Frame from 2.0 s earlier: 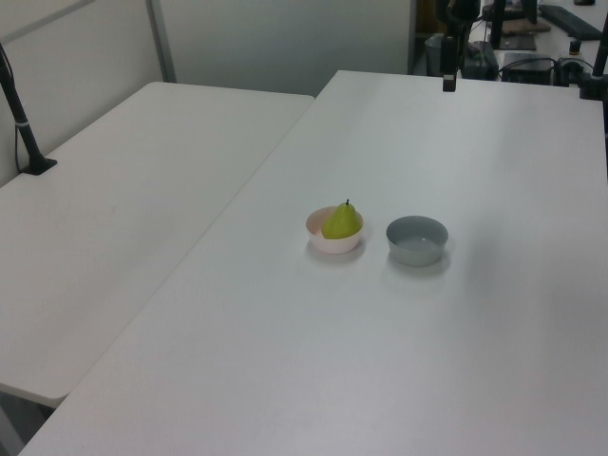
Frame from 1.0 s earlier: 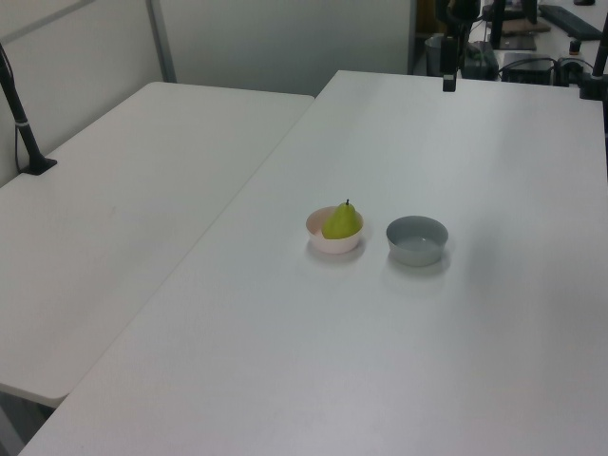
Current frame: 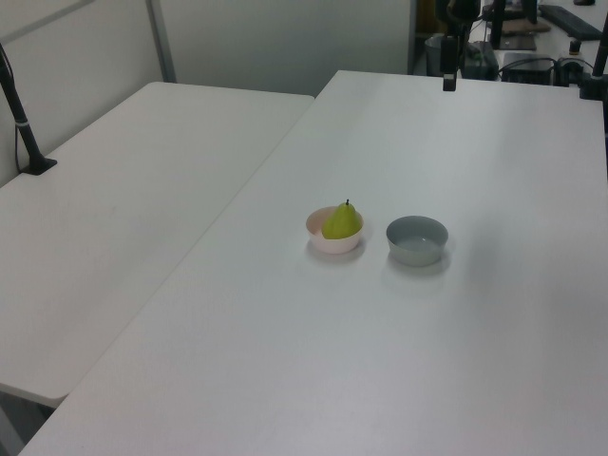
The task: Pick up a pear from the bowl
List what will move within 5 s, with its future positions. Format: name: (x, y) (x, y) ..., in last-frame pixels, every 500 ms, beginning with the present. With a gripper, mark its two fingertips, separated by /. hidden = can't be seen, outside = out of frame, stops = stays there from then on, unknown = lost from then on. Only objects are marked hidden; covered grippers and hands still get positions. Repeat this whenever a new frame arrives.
gripper: (458, 69)/(450, 90) (458, 70)/(449, 91) (432, 84)/(422, 105) (391, 127)/(384, 149) (369, 170)/(361, 193) (359, 177)/(349, 200) (353, 192)/(342, 216) (347, 203)/(338, 227) (347, 209)/(339, 232) (344, 213)/(337, 235) (342, 216)/(336, 236)

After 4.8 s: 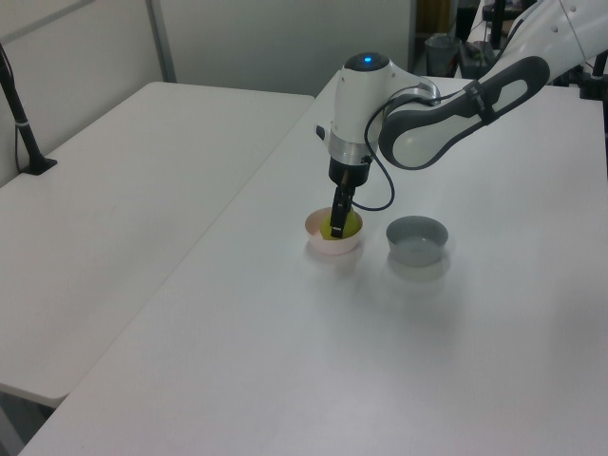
green pear: (340, 223) (339, 223) (337, 212) (347, 181) (367, 144) (375, 129) (365, 155) stops
gripper: (343, 215)/(337, 236) (342, 216)/(336, 235) (339, 204)/(333, 223) (350, 173)/(343, 193) (368, 135)/(361, 152) (379, 121)/(373, 138) (369, 146)/(363, 163) (369, 149)/(363, 169) (373, 113)/(365, 136) (405, 87)/(395, 109) (448, 68)/(437, 90)

